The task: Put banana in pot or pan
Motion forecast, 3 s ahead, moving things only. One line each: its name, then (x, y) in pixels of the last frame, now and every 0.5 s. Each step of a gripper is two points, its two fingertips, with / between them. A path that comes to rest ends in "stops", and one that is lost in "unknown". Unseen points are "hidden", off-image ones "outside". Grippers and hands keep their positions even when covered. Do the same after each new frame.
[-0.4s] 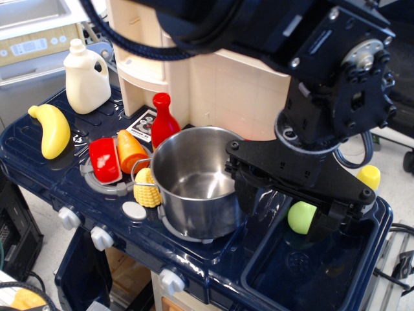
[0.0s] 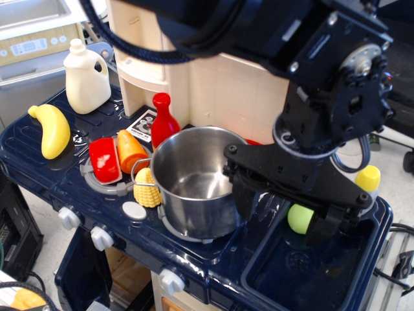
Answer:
black robot gripper: (245, 216)/(312, 244) (164, 155)/(226, 177) (83, 94)/(139, 109) (50, 84)/(102, 95) (48, 108)/(97, 115) (41, 128)/(86, 132) (34, 136)/(71, 140)

